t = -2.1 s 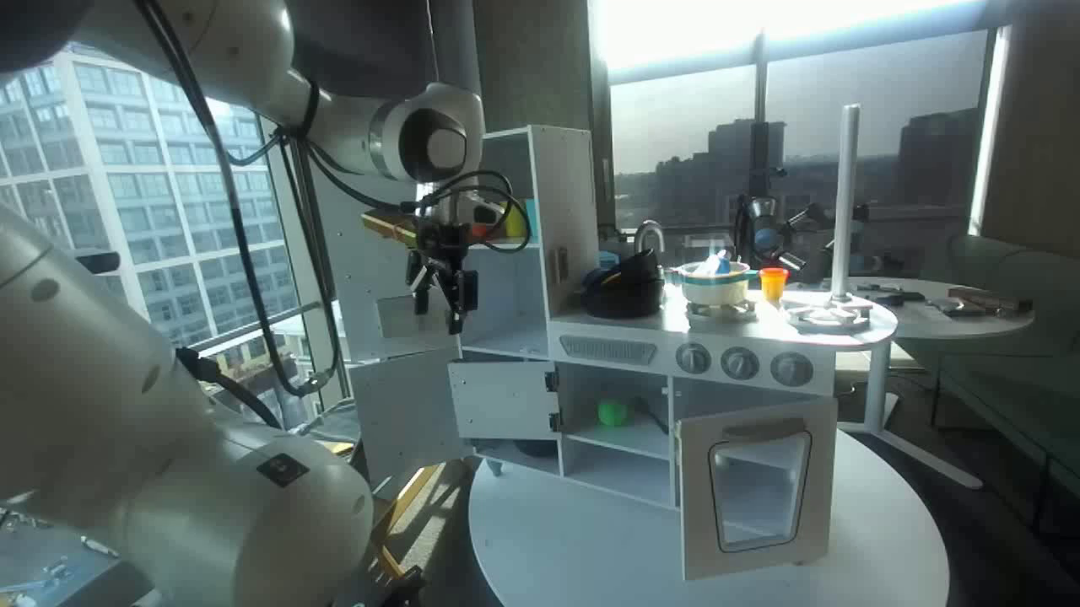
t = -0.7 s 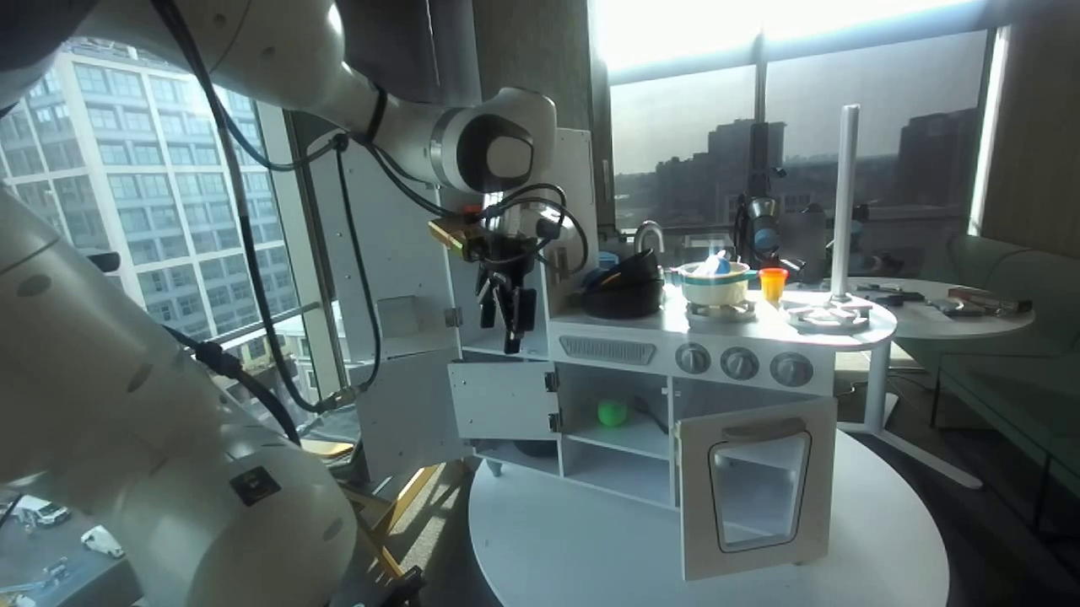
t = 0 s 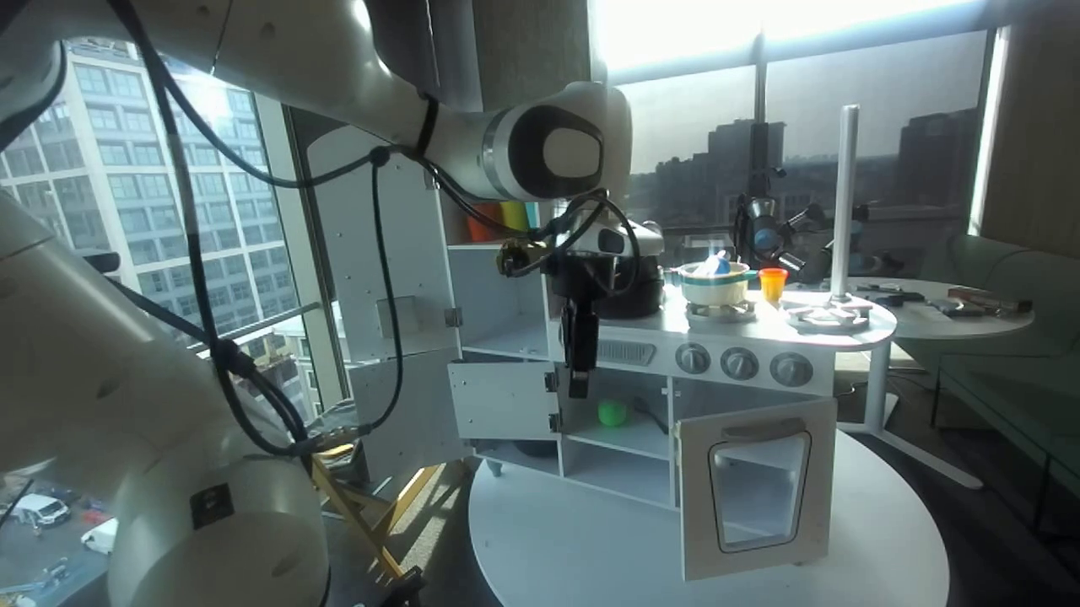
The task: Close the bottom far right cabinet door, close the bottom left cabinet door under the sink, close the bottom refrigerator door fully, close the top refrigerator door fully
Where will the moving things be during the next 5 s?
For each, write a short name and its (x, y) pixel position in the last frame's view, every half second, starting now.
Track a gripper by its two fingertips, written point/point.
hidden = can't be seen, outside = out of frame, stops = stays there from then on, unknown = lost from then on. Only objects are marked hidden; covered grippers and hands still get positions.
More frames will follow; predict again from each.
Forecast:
white oven door with window: (756, 487) (756, 487) (756, 487) (756, 487) (755, 484) (751, 473) stops
gripper: (581, 395)/(574, 369) (636, 448)/(637, 413) (627, 444)/(630, 408) (670, 478)/(678, 437) (722, 509)/(736, 467) (701, 473)/(715, 435) (661, 465)/(669, 432) (585, 419)/(586, 395) (534, 399)/(530, 378) (520, 396)/(515, 376) (497, 390)/(488, 369)

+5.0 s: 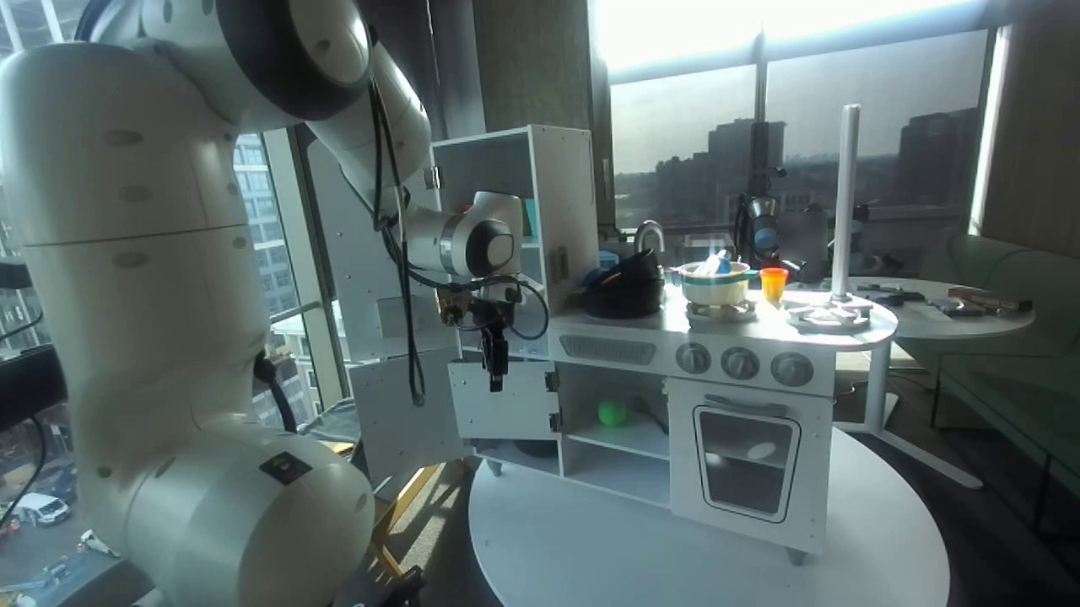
small white cabinet door: (503, 401) (503, 401) (503, 403) (502, 408) (506, 419) (521, 432) (534, 435) (549, 436) (574, 435) (587, 430) (606, 419)
gripper: (497, 390)/(488, 369) (477, 369)/(466, 345) (464, 382)/(452, 358) (472, 393)/(460, 369) (486, 408)/(470, 392) (497, 396)/(479, 394) (483, 399)/(466, 382) (530, 426)/(503, 413) (573, 409)/(546, 401) (604, 420)/(580, 415) (625, 411)/(604, 404)

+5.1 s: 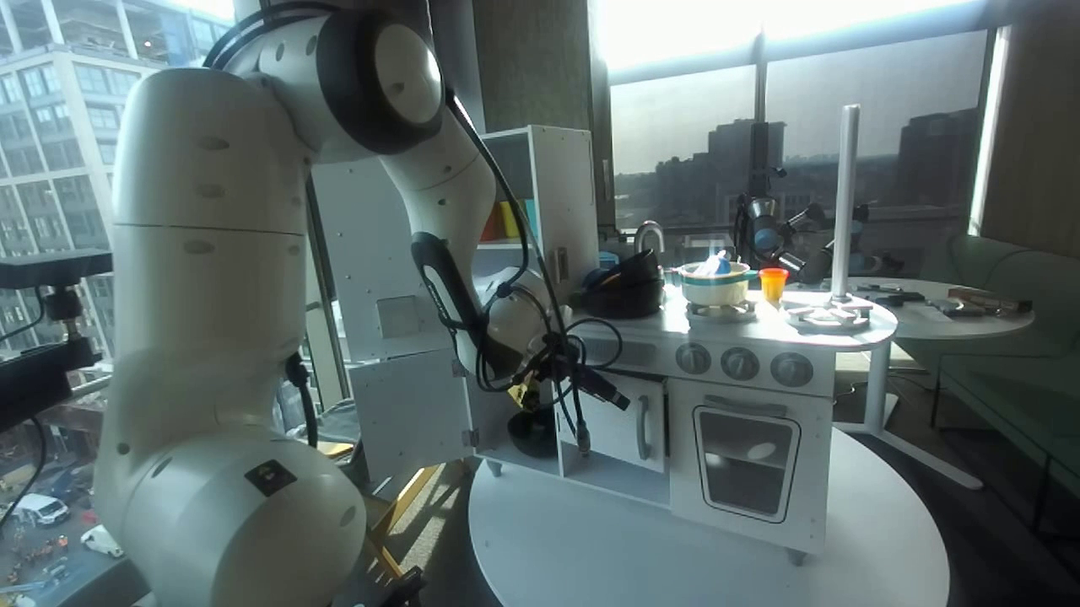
short white refrigerator door: (410, 415) (410, 415) (410, 415) (410, 415) (410, 415) (410, 415) (410, 415) (410, 415) (411, 416) (420, 420) (437, 428)
gripper: (625, 402)/(606, 392) (617, 403)/(604, 383) (529, 378)/(517, 354) (438, 372)/(426, 345) (362, 383)/(348, 355) (371, 377)/(351, 351) (387, 386)/(365, 361) (387, 380)/(364, 357) (391, 379)/(373, 356) (395, 391)/(380, 367) (421, 404)/(405, 385)

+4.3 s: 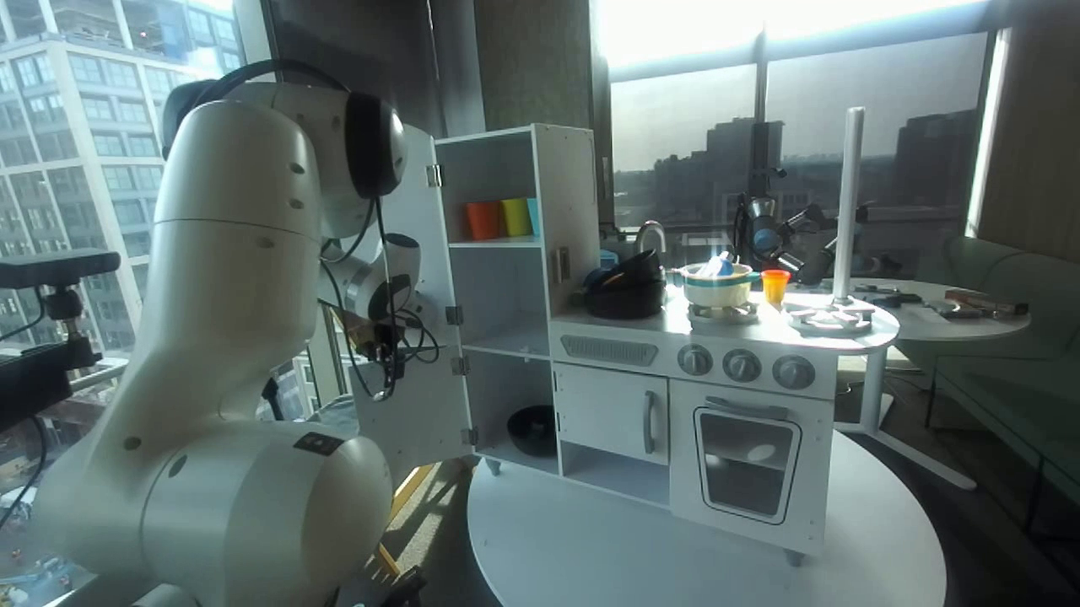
short white refrigerator door: (412, 416) (429, 424) (446, 432) (469, 434) (508, 420) stops
gripper: (388, 385)/(372, 361) (409, 399)/(395, 376) (434, 405)/(416, 392) (475, 393)/(451, 397) (505, 368)/(482, 380) (490, 353)/(467, 353) (444, 317)/(419, 305) (442, 253)/(420, 234) (442, 191)/(419, 170) (438, 141)/(412, 118) (446, 123)/(417, 101)

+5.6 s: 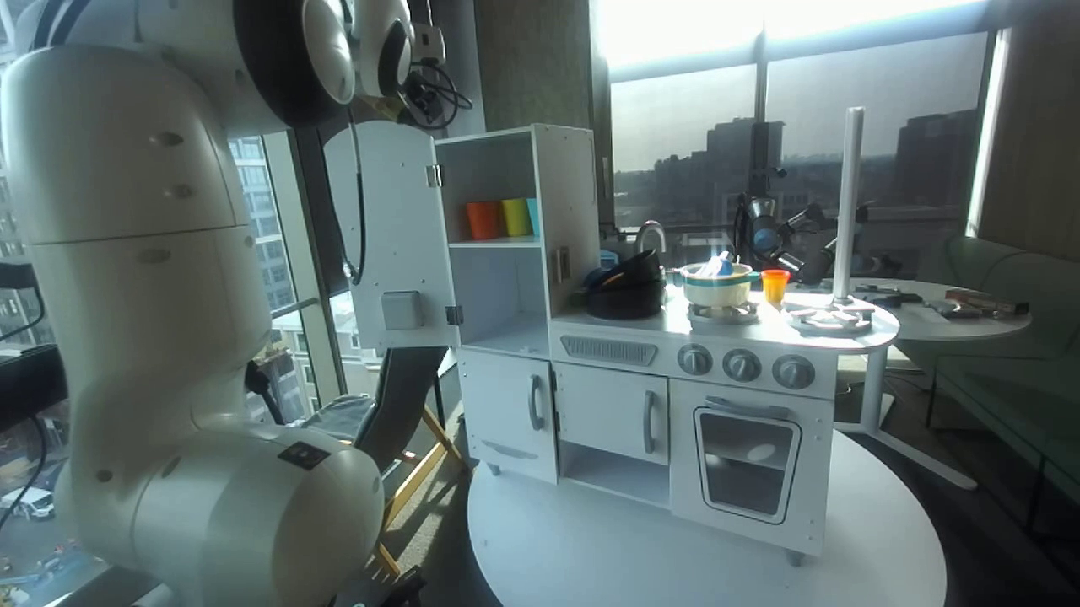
gripper: (430, 119)/(398, 97) (420, 123)/(385, 102) (424, 126)/(390, 105) (462, 115)/(427, 106) (485, 107)/(450, 108) (475, 129)/(442, 129) (470, 135)/(437, 134) (472, 124)/(438, 125) (467, 113)/(431, 118) (445, 121)/(407, 129) (475, 108)/(440, 128)

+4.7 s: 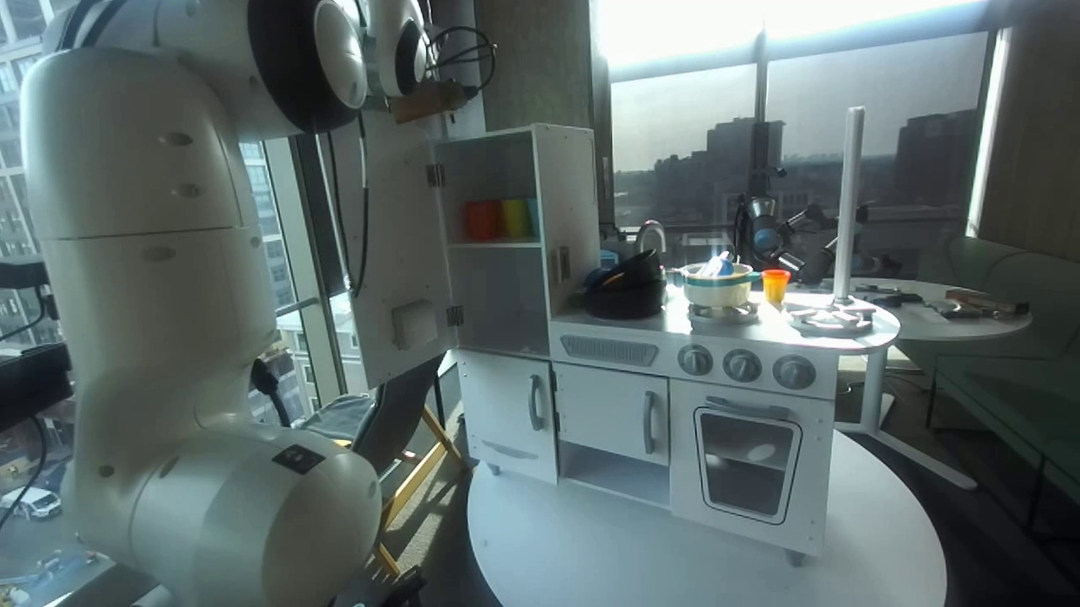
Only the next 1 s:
tall arched white refrigerator door: (391, 236) (425, 238) (458, 240)
gripper: (451, 119)/(414, 131) (476, 97)/(445, 122) (471, 83)/(447, 117)

